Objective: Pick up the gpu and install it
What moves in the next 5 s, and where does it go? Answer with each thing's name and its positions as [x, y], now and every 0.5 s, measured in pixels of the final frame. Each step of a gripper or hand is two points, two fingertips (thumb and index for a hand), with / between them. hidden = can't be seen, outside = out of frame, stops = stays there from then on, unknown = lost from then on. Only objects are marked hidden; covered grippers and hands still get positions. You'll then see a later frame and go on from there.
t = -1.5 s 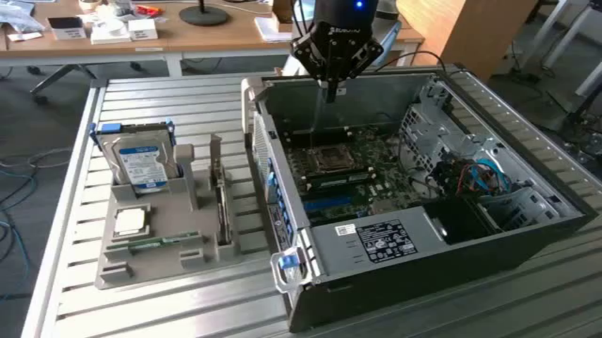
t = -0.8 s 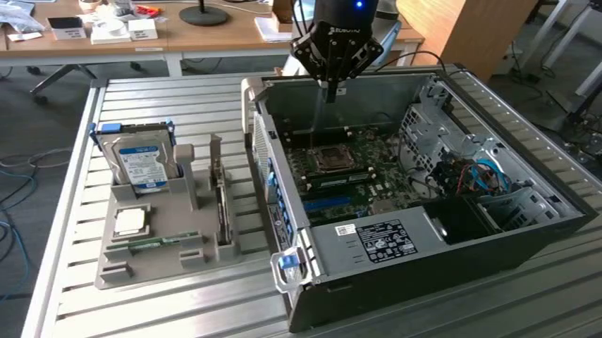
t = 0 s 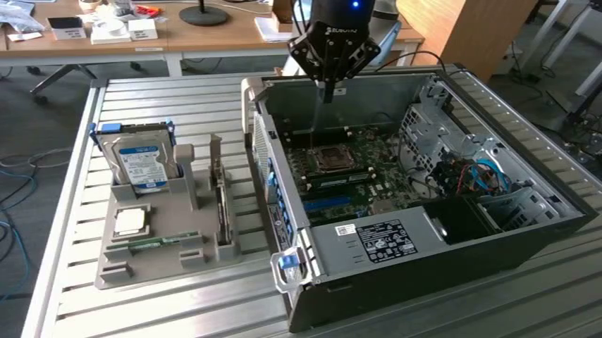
gripper: [325, 96]/[325, 96] [321, 97]/[321, 97] [316, 97]/[315, 97] [310, 98]/[309, 98] [303, 98]/[303, 98] [296, 99]/[296, 99] [289, 100]/[288, 100] [280, 101]/[280, 101] [270, 102]/[270, 102] [258, 103]/[258, 103] [246, 104]/[245, 104]

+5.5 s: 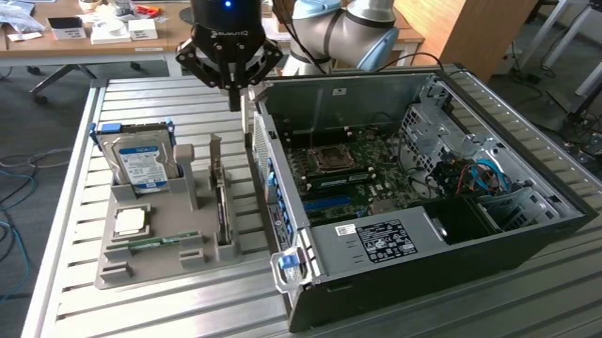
gripper: [234, 105]/[234, 106] [223, 107]/[223, 107] [213, 108]/[213, 108] [212, 108]/[211, 108] [210, 108]/[209, 108] [210, 111]/[209, 111] [210, 116]/[210, 116] [211, 121]/[211, 121] [212, 126]/[211, 126] stops

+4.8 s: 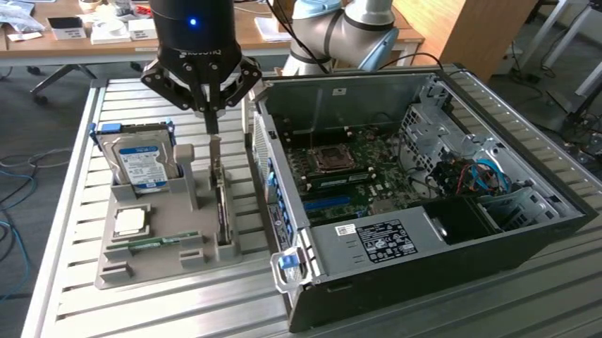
gripper: [212, 128]/[212, 128] [212, 129]/[212, 129] [212, 130]/[212, 130] [212, 130]/[212, 130] [212, 130]/[212, 130] [212, 130]/[212, 130] [218, 129]/[206, 130] [224, 129]/[199, 130] stops

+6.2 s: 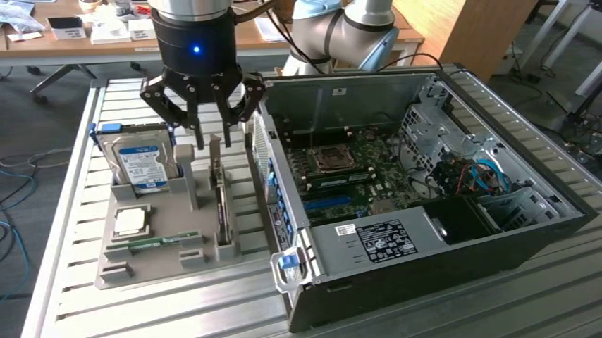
passer-by's hand: outside outside outside outside outside outside outside outside outside [578, 54]/[572, 56] [585, 67]/[580, 72]
gripper: [225, 142]/[201, 144] [226, 144]/[202, 146] [226, 147]/[202, 149] [226, 147]/[202, 149] [226, 148]/[203, 150] [226, 152]/[203, 154] [227, 156]/[204, 158] [227, 158]/[204, 160] [227, 158]/[204, 160] [227, 161]/[204, 163] [227, 165]/[204, 167]

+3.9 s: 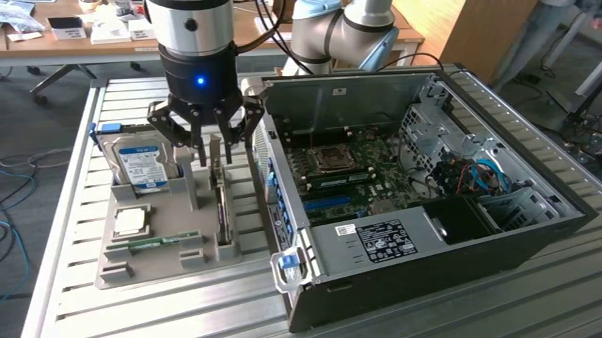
passer-by's hand: outside outside [585, 64]/[580, 68] [586, 81]/[580, 87] outside outside outside outside outside outside outside
gripper: [227, 158]/[204, 160] [227, 160]/[204, 162] [227, 164]/[204, 167] [226, 168]/[204, 170] [226, 172]/[204, 174] [225, 173]/[204, 176] [226, 174]/[204, 176] [226, 177]/[204, 179] [226, 179]/[205, 181] stops

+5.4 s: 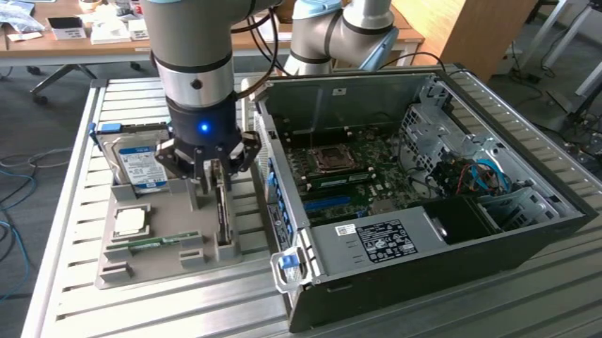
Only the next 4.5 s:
gripper: [227, 185]/[206, 187] [227, 188]/[206, 190] [227, 188]/[206, 191] [227, 189]/[207, 192] [228, 191]/[207, 193] [228, 192]/[208, 195] [228, 195]/[208, 197] stops

